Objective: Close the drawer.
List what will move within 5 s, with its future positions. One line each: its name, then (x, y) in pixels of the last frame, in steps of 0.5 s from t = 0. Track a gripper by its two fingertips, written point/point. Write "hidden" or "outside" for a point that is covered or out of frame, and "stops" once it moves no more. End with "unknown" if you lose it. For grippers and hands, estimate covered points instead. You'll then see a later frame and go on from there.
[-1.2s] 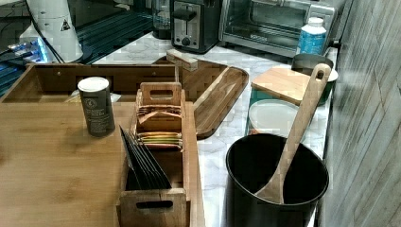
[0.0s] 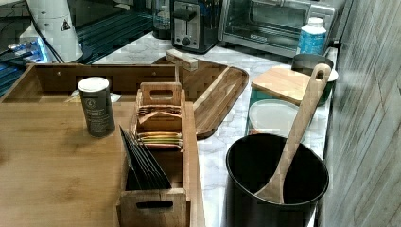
wooden drawer: (94, 95) (94, 95) (94, 95) (94, 95) (94, 95) (92, 99) (88, 107) (80, 122) (76, 132) hidden hidden
robot gripper: outside outside (148, 54)/(149, 53) (136, 60)/(138, 59) (117, 70)/(119, 69) (112, 75)/(114, 73) (110, 83)/(111, 81) (109, 96)/(111, 94) (112, 107)/(114, 105) (116, 109)/(118, 107) (117, 110)/(118, 108)

